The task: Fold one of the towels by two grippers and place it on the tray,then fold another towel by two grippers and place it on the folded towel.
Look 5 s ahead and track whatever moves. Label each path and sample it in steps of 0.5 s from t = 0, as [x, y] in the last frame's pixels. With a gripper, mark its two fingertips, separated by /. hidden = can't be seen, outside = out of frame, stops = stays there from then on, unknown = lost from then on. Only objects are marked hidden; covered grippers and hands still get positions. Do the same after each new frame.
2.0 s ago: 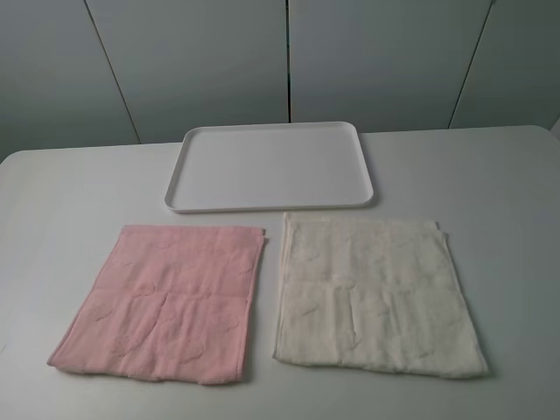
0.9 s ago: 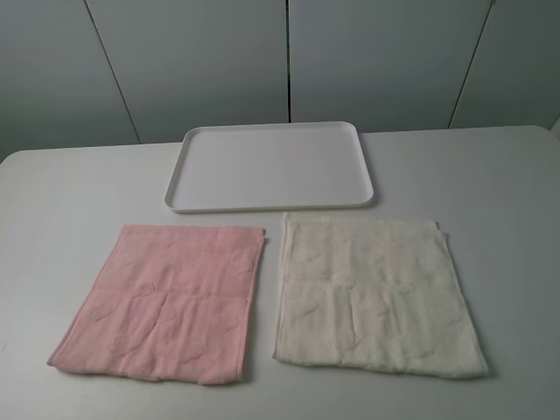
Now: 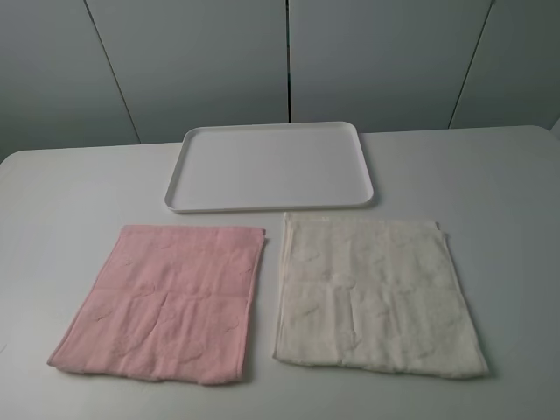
left gripper: outside outside outside [81, 206]/[70, 156] [84, 279]/[85, 230] [47, 367]/[62, 319] [42, 386]/[61, 340] [45, 387]/[66, 344] [50, 386]/[70, 345] [56, 385]/[74, 345] [57, 384]/[76, 345]
right gripper: outside outside outside [383, 173]/[399, 101] [339, 262]/[327, 185] [298, 335]/[291, 264] [284, 368]/[277, 301] [276, 390]/[269, 327] [268, 394]/[262, 333] [261, 393]/[256, 333] [251, 405]/[246, 345]

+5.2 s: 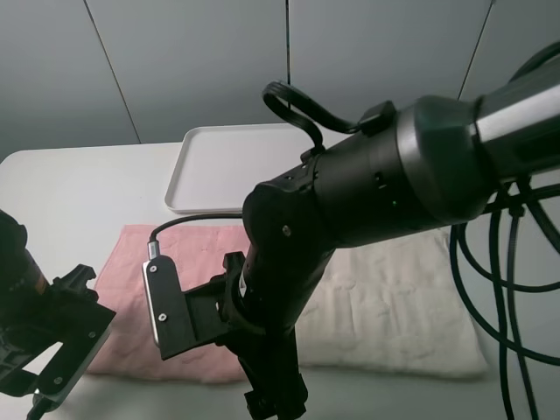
pink towel: [167, 306] [167, 306] [167, 306] [167, 307] [167, 307] [168, 308] [168, 308] [167, 309] [168, 304] [178, 279] [185, 264]
left gripper: [58, 384]/[76, 345] [58, 384]/[76, 345] [58, 384]/[76, 345] [58, 384]/[76, 345] [58, 384]/[76, 345] [59, 383]/[76, 346] [64, 372]/[74, 350] [70, 358]/[73, 352] [71, 347]/[73, 342] [87, 312]/[88, 307] [108, 271]/[107, 265]
right gripper: [248, 409]/[243, 348] [240, 410]/[236, 352] [233, 411]/[230, 355] [229, 409]/[226, 358] [225, 401]/[223, 366] [224, 385]/[223, 378] [224, 383]/[223, 378] [224, 383]/[223, 378] [226, 365]/[226, 360] [234, 316]/[235, 311] [238, 275]/[241, 271]

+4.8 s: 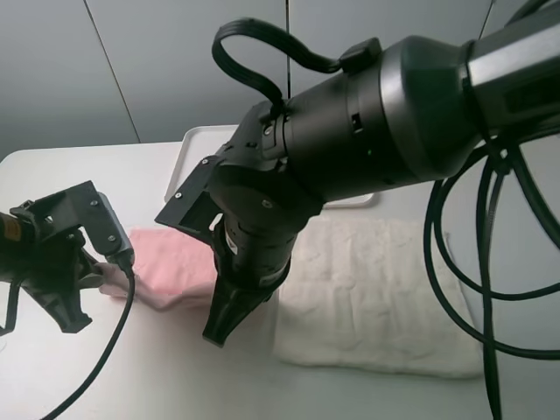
pink towel: [184, 267] [186, 258] [187, 251] [193, 244] [198, 246] [198, 246] [198, 246] [198, 246] [193, 249] [190, 251] [188, 254]
left gripper: [101, 282]/[101, 276] [110, 253]/[109, 248] [107, 242]/[109, 233] [120, 242]/[126, 224] [101, 238]/[123, 223] [65, 232]/[114, 228] [70, 243]/[120, 241] [76, 253]/[126, 252] [72, 261]/[122, 261] [69, 265]/[118, 266] [66, 269]/[115, 271]
right gripper: [236, 289]/[239, 284] [242, 256]/[246, 253] [249, 247]/[254, 243] [256, 241]/[265, 237] [244, 254]/[299, 220] [249, 248]/[306, 221] [250, 249]/[308, 223] [252, 252]/[310, 226] [236, 243]/[297, 221] [232, 255]/[291, 233] [230, 261]/[288, 243]

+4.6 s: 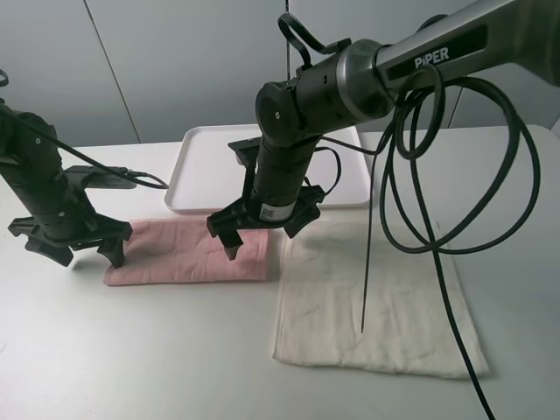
pink towel: [189, 252] [188, 255] [187, 256] [187, 256] [187, 256] [187, 256] [186, 256] [185, 255] [174, 255] [159, 254] [151, 256]
right gripper: [232, 259]/[291, 237] [230, 261]/[287, 244] [226, 264]/[280, 250] [219, 262]/[272, 250] [218, 262]/[270, 250] [219, 265]/[270, 251] [232, 262]/[260, 253] [244, 255]/[249, 251] [218, 244]/[224, 240] [186, 233]/[193, 230] [161, 234]/[168, 231]

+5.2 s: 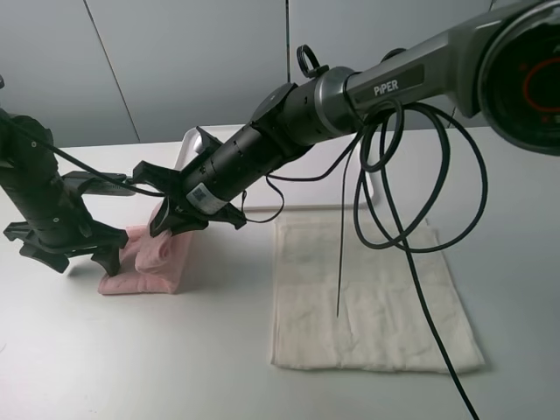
pink towel: [149, 256] [148, 258] [147, 262] [143, 262] [141, 261] [137, 259] [133, 257] stops
left gripper: [64, 271]/[114, 274] [64, 272]/[114, 275] [66, 275]/[115, 277] [61, 252]/[112, 256] [49, 207]/[102, 213] [47, 202]/[101, 207] [46, 196]/[99, 201] [47, 193]/[100, 198] [53, 193]/[105, 198] stops
right gripper: [152, 235]/[159, 233] [142, 236]/[149, 234] [136, 245]/[143, 242] [134, 244]/[141, 242] [134, 243]/[141, 241] [120, 235]/[141, 240] [106, 227]/[142, 238] [115, 229]/[158, 241] [152, 244]/[193, 249] [149, 247]/[191, 252] [142, 246]/[185, 251]

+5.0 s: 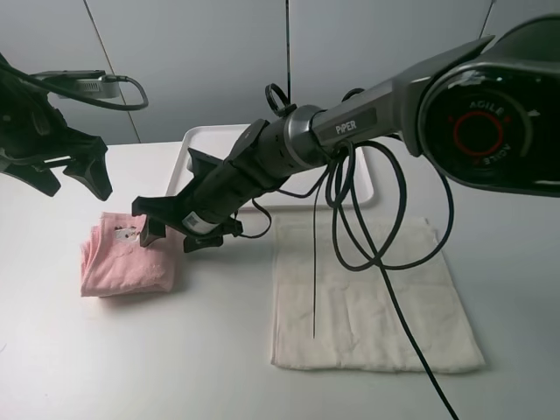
pink towel: [130, 255] [133, 255] [132, 228] [149, 198] [228, 162] [261, 158] stops
left gripper: [53, 195]/[106, 199] [53, 195]/[105, 200] [56, 197]/[107, 201] [58, 199]/[109, 202] [58, 199]/[110, 202] [59, 199]/[110, 202] [57, 199]/[108, 203] [57, 197]/[106, 203] [61, 196]/[110, 202] [154, 217]/[160, 204] [213, 247]/[215, 212]
right gripper: [142, 246]/[185, 251] [155, 254]/[161, 253] [152, 223]/[159, 222] [167, 191]/[174, 189] [244, 161]/[251, 160] [268, 157]/[289, 161] [266, 131]/[309, 137] [307, 87]/[357, 74] [362, 136]/[397, 124] [427, 195]/[464, 193] [488, 272]/[516, 262]

